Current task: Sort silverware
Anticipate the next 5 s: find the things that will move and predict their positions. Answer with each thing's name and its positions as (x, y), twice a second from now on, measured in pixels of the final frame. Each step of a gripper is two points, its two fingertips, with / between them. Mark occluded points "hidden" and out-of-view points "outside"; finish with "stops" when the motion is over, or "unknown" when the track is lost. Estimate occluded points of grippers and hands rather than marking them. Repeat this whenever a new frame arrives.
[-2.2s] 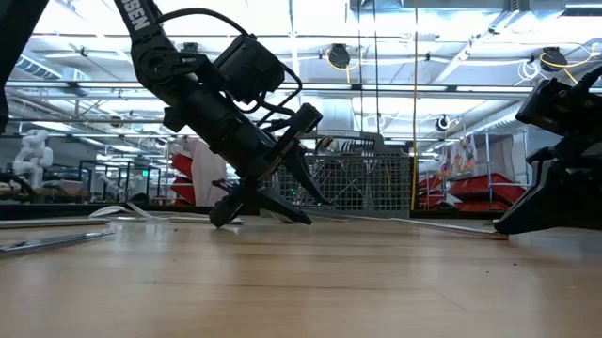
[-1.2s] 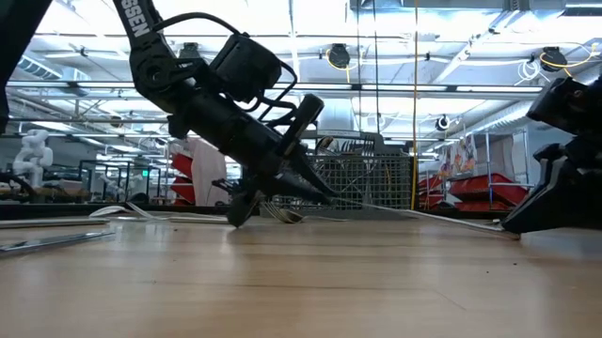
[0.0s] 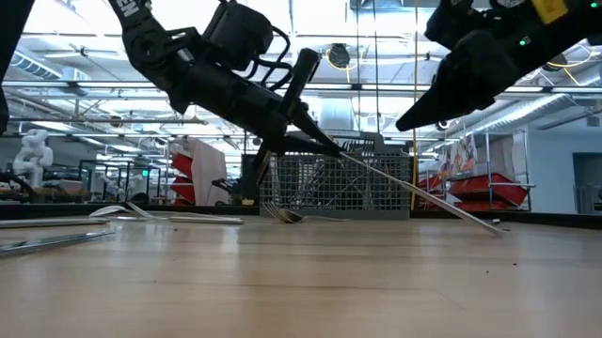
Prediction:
silver table knife: (414, 190) (407, 186) (405, 185) (403, 184) (401, 184) (398, 184) (400, 186) (381, 167) (316, 81) (297, 58) (277, 72)
robot's left gripper: (339, 153)/(339, 153) (340, 143)/(340, 143) (340, 142)/(340, 142) (340, 142)/(340, 142) (339, 143)/(340, 143) (338, 145)/(344, 134) (327, 148)/(336, 125) (275, 91)/(283, 70) (235, 47)/(240, 25) (234, 14)/outside outside
robot's right gripper: (398, 124)/(398, 126) (385, 129)/(386, 134) (375, 147)/(376, 151) (365, 167)/(369, 166) (367, 176)/(368, 176) (366, 175)/(367, 175) (369, 178)/(369, 178) (348, 155)/(349, 155) (298, 64)/(300, 65) (286, 15)/(288, 17) (272, 53)/(275, 55)

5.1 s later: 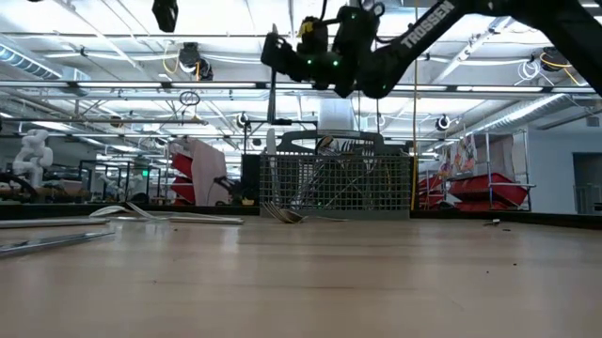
silver table knife: (273, 75) (273, 100) (275, 117) (277, 133) (278, 146) (278, 155) (279, 164) (279, 169) stops
robot's right gripper: (272, 58)/(275, 60) (272, 84)/(274, 85) (281, 96)/(284, 97) (279, 106)/(282, 107) (280, 126)/(283, 127) (280, 138)/(284, 140) (279, 136)/(285, 139) (291, 90)/(300, 93) (336, 57)/(344, 56) (452, 136)/(453, 135) (491, 203)/(491, 203)

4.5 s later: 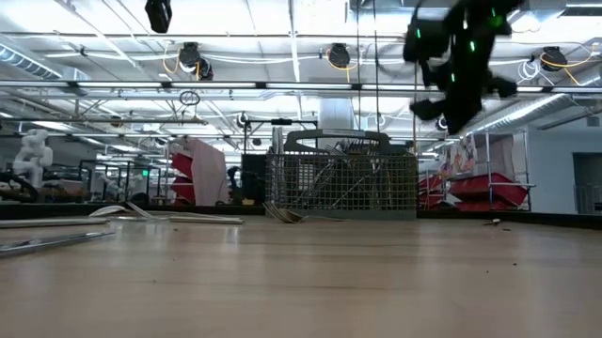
silver table knife: (492, 223) (492, 223) (492, 223) (493, 223) (496, 223) (496, 223) (484, 223) (442, 224) (414, 225) (408, 225) (401, 225)
robot's left gripper: outside outside outside outside outside outside outside outside outside (235, 11)/outside (236, 14)/outside
robot's right gripper: (452, 136)/(453, 135) (491, 203)/(491, 203) (492, 206)/(492, 206) (485, 226)/(485, 226) (483, 192)/(483, 192) (496, 213)/(496, 213) (486, 222)/(486, 222) (433, 211)/(433, 211) (398, 162)/(398, 162) (478, 207)/(478, 207) (469, 224)/(469, 224)

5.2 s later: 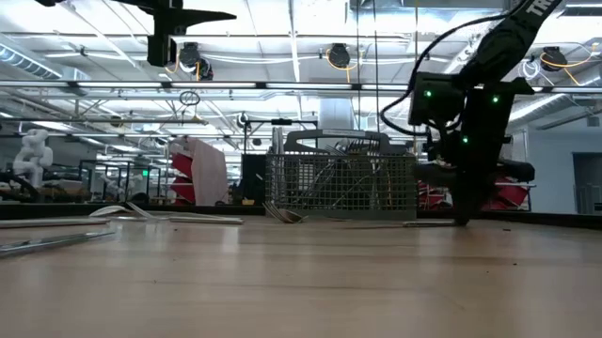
silver table knife: (398, 225) (391, 225) (384, 225) (380, 225) (380, 225) (378, 225) (375, 225) (371, 225) (369, 225) stops
robot's left gripper: (236, 14)/outside (239, 28)/outside (251, 77)/(260, 49) (256, 74)/(265, 46) (261, 83)/(269, 57) (255, 133)/(269, 110) (282, 211)/(296, 187) (277, 232)/(295, 211) (272, 237)/(291, 221) (278, 246)/(297, 230) (288, 240)/(300, 229)
robot's right gripper: (461, 225)/(461, 225) (410, 182)/(410, 182) (431, 202)/(431, 202) (445, 218)/(445, 218) (447, 222)/(447, 222) (448, 228)/(448, 228) (444, 227)/(444, 227) (436, 225)/(436, 225) (435, 224)/(435, 224) stops

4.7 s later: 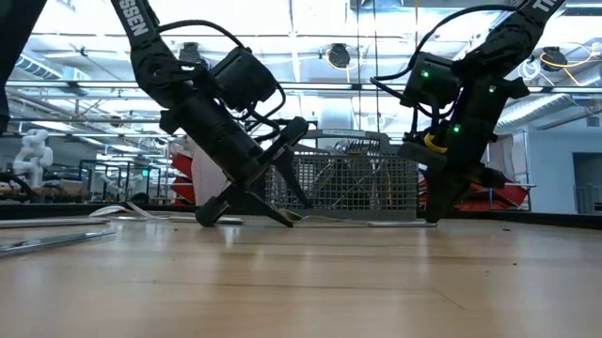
silver table knife: (367, 224) (365, 224) (354, 223) (346, 223) (341, 223) (340, 223) (336, 223) (344, 226) (351, 228) (358, 230) (358, 230)
robot's left gripper: (282, 244)/(301, 227) (296, 233)/(300, 229) (303, 221)/(304, 220) (280, 208)/(289, 200) (247, 188)/(261, 174) (242, 192)/(258, 177) (241, 201)/(258, 186) (258, 233)/(274, 218) (270, 232)/(280, 222) (269, 230)/(276, 222) (288, 169)/(294, 159)
robot's right gripper: (431, 223)/(431, 223) (430, 222)/(430, 222) (425, 220)/(425, 220) (422, 219)/(423, 219) (408, 209)/(408, 209) (408, 219)/(408, 219) (407, 229)/(407, 229) (408, 230)/(408, 230) (403, 228)/(403, 228) (404, 229)/(404, 229) (394, 179)/(394, 179)

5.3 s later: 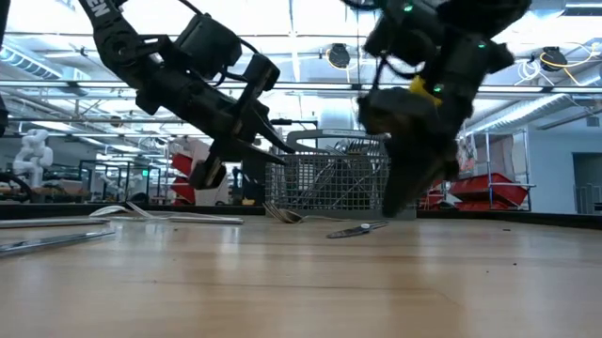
silver table knife: (358, 230) (360, 230) (359, 228) (358, 227) (363, 226) (372, 227) (385, 230) (397, 233) (403, 234) stops
robot's left gripper: (287, 162)/(292, 152) (269, 182)/(276, 172) (264, 185)/(271, 175) (260, 186)/(267, 176) (260, 176)/(268, 164) (262, 173)/(270, 161) (277, 172)/(284, 162) (305, 134)/(310, 123) (320, 83)/(322, 71) (317, 80)/(319, 67) (316, 81)/(318, 68)
robot's right gripper: (384, 208)/(384, 208) (337, 222)/(337, 222) (326, 221)/(326, 221) (334, 196)/(334, 196) (382, 220)/(382, 220) (379, 226)/(379, 226) (396, 231)/(396, 231) (419, 159)/(419, 159) (415, 178)/(437, 192) (402, 206)/(427, 219) (404, 233)/(432, 245)

